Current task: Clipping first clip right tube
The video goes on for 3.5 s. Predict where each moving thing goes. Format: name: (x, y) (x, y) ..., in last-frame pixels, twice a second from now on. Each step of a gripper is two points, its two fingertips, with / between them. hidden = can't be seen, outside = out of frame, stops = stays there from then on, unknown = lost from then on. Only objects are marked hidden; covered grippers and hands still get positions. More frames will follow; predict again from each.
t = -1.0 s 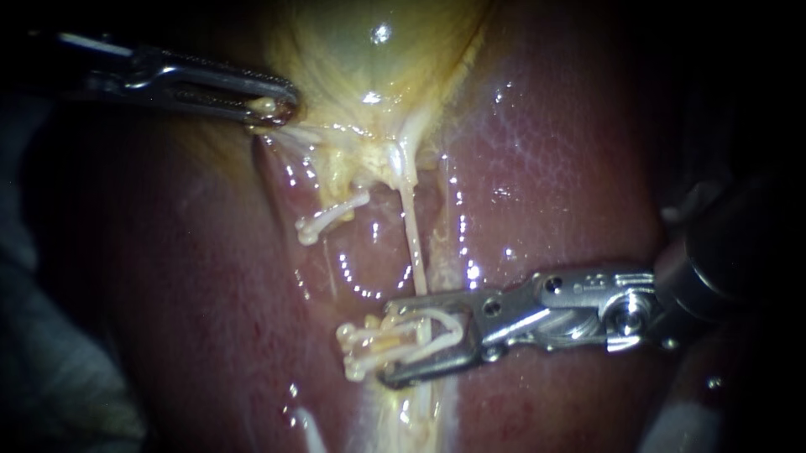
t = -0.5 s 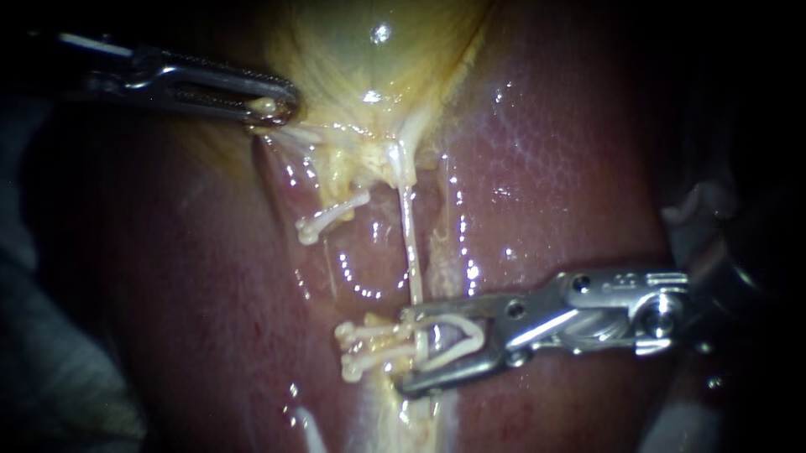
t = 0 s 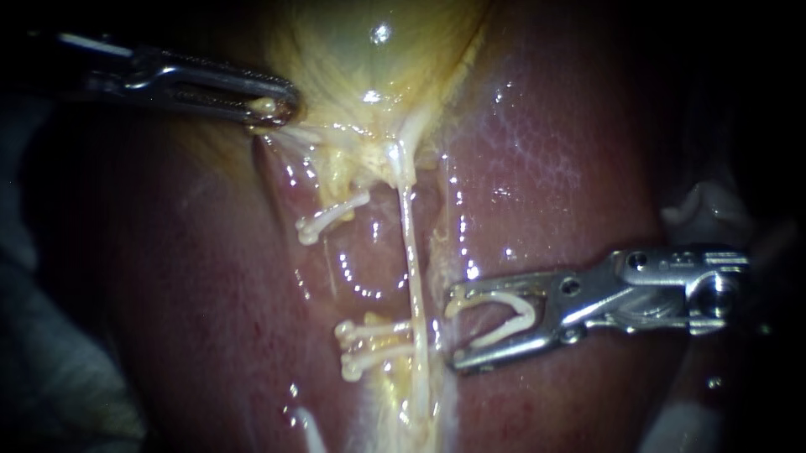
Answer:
white surgical clip: (494, 322) (491, 307) (467, 310) (441, 318) (426, 331) (415, 347) (403, 351) (402, 346)
thin pale tube: (414, 279) (414, 279) (414, 279) (414, 279) (408, 282) (403, 289) stops
right gripper: (448, 296)/(451, 364) (447, 279)/(451, 347) (425, 283)/(426, 347) (401, 292)/(398, 353) (382, 307)/(381, 369) (364, 326)/(369, 385) (350, 341)/(356, 378) (350, 344)/(354, 366)

